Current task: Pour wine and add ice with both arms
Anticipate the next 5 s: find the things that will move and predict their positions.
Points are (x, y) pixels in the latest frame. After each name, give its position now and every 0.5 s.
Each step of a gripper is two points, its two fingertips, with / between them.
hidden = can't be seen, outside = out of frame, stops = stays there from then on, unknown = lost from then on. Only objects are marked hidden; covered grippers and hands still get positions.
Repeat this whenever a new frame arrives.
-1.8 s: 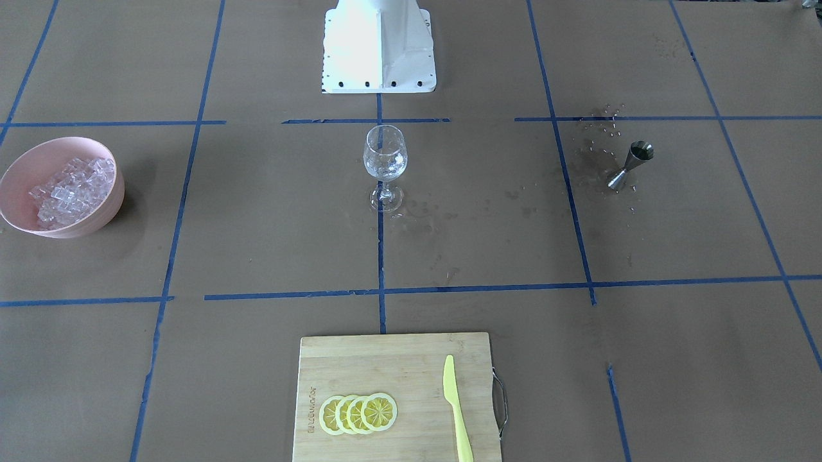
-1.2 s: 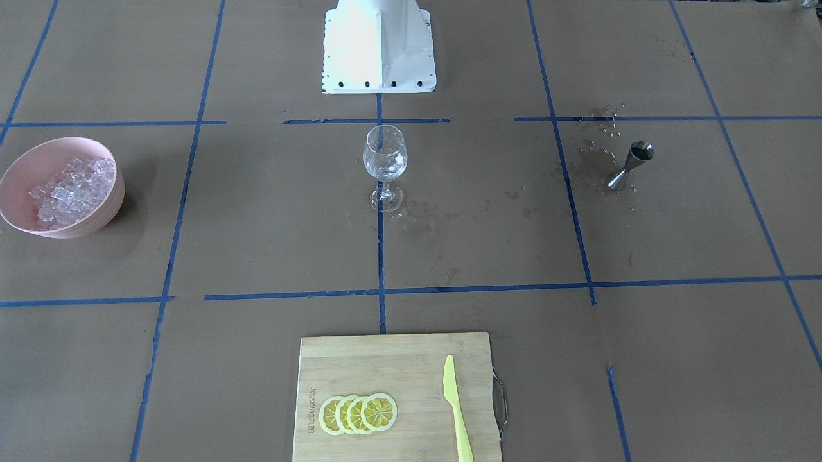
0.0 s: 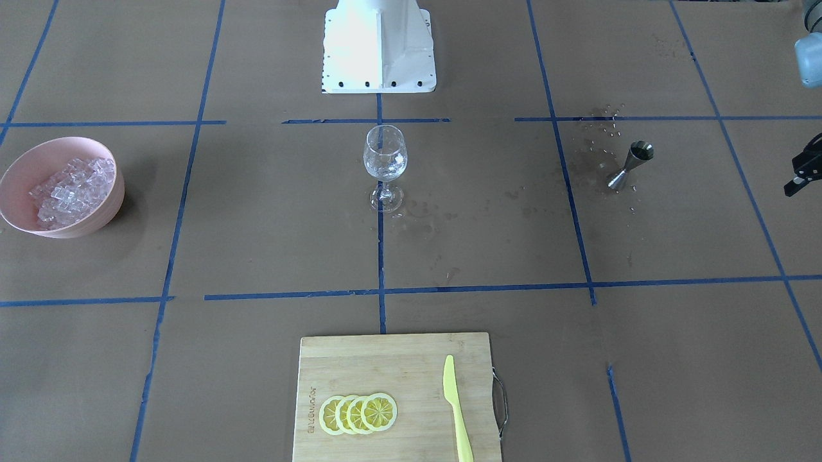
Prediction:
robot's left gripper: outside/(794, 193) (777, 183)/(731, 164) (730, 142)/(693, 119) (694, 147)/(658, 128) (652, 150)/(618, 136) (657, 156)/(622, 146) (658, 156)/(620, 147) (655, 160)/(614, 153) (655, 166)/(614, 161) (646, 174)/(607, 170) (641, 179)/(617, 176)

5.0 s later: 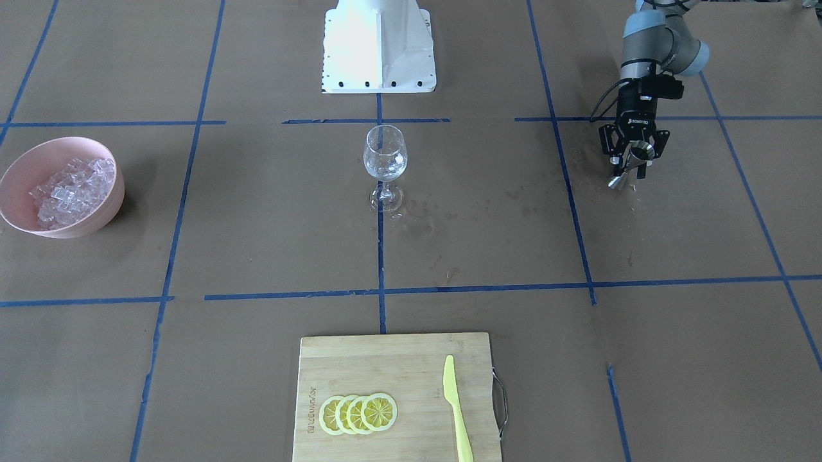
steel jigger: (631, 164) (632, 164) (630, 161) (619, 150) (601, 139) (532, 126) (462, 113) (430, 114) (419, 123) (423, 131) (428, 140)
robot's left gripper: (641, 179)/(617, 176) (638, 179)/(620, 177) (638, 178)/(622, 177) (634, 176)/(624, 175) (603, 156)/(593, 154) (507, 135)/(496, 132) (453, 128)/(442, 125) (421, 137)/(412, 134) (421, 142)/(413, 139) (422, 149)/(415, 146) (433, 159)/(427, 157)

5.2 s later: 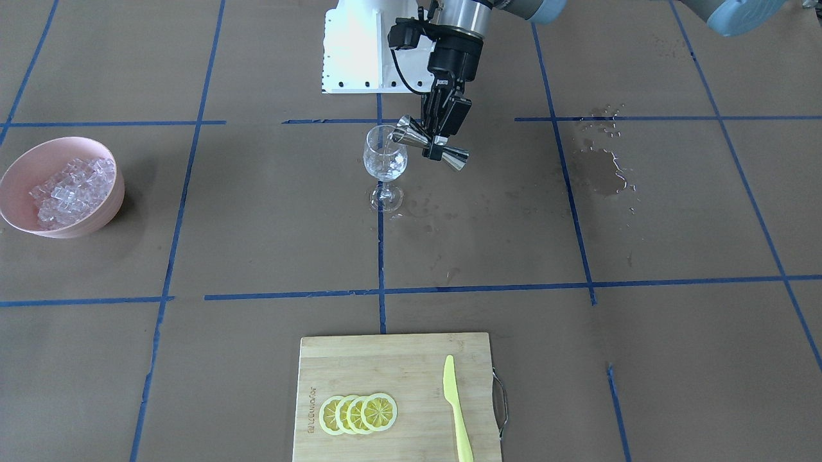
steel jigger: (430, 144) (433, 146) (432, 145) (428, 142) (429, 138) (437, 135) (459, 135) (534, 148) (594, 160) (618, 167) (623, 168)
robot's left gripper: (434, 161)/(429, 159) (436, 163)/(433, 161) (430, 162)/(429, 161) (430, 161)/(430, 161) (424, 152)/(427, 152) (424, 148)/(424, 147) (459, 152)/(451, 151) (520, 160)/(509, 157) (602, 182)/(592, 179) (627, 186)/(617, 184) (617, 183)/(607, 180)

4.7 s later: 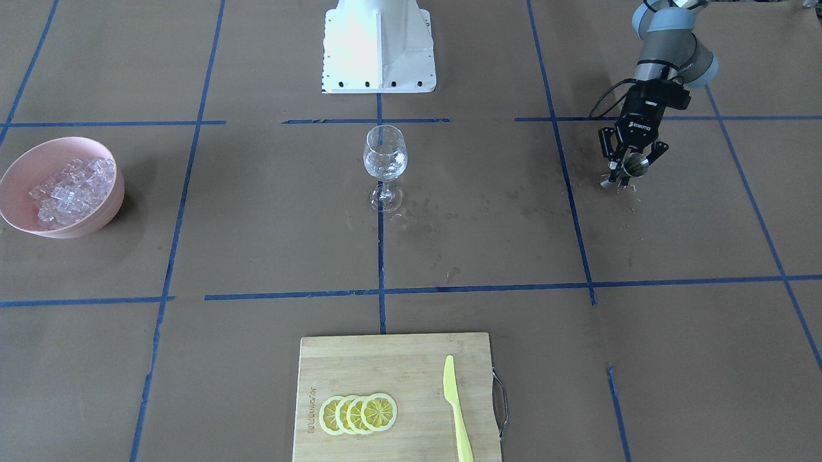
steel jigger: (627, 169) (620, 167) (614, 164) stops
robot's left gripper: (623, 186)/(613, 183) (614, 182)/(605, 179) (609, 180)/(599, 177) (610, 179)/(595, 174) (615, 179)/(590, 170) (632, 174)/(591, 160) (649, 149)/(610, 133) (686, 141)/(646, 125) (716, 140)/(676, 122) (746, 139)/(706, 122) (753, 144)/(714, 130)
robot's right gripper: outside outside outside outside outside outside outside outside (4, 229)/outside (40, 218)/outside (72, 200)/(25, 200)

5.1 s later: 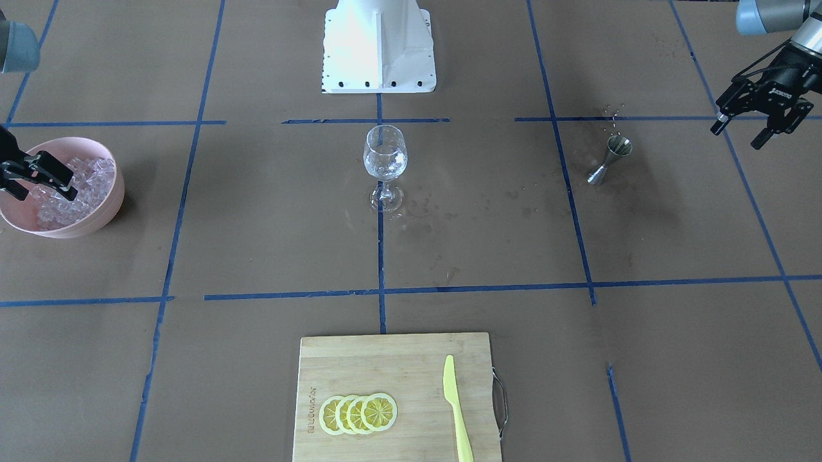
clear ice cube: (71, 189) (71, 189) (71, 189) (71, 189) (168, 168) (270, 146) (371, 124) (381, 128) (383, 135) (385, 143) (385, 152)
robot's left gripper: (754, 147)/(715, 133) (757, 149)/(720, 136) (759, 149)/(721, 136) (760, 149)/(722, 136) (769, 146)/(731, 133) (775, 146)/(737, 133) (777, 147)/(737, 134) (777, 147)/(738, 134) stops
robot's right gripper: (75, 197)/(28, 197) (82, 193)/(40, 192) (84, 196)/(52, 195) (78, 191)/(65, 191) (143, 161)/(130, 162) (312, 128)/(300, 128) (391, 126)/(378, 125) (394, 128)/(382, 127) (396, 133)/(383, 132) (405, 138)/(374, 135) (326, 147)/(284, 140)

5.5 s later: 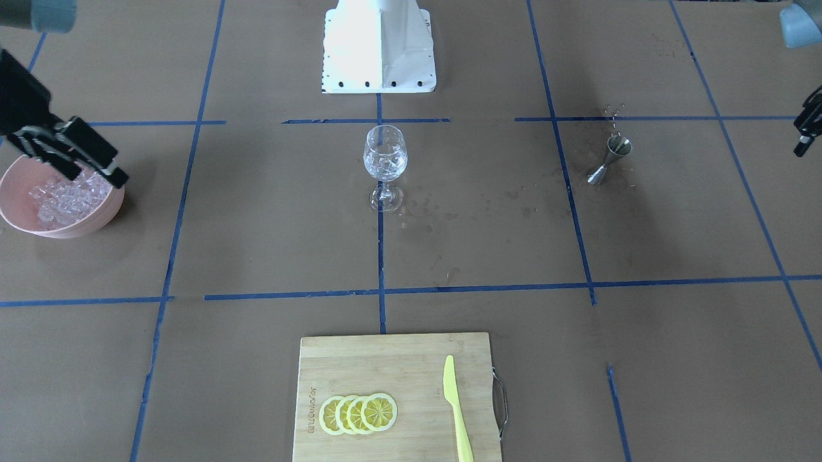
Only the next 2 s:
robot's left gripper: outside/(797, 153) outside outside outside outside
robot's right gripper: (129, 184)/(84, 177) outside outside outside outside

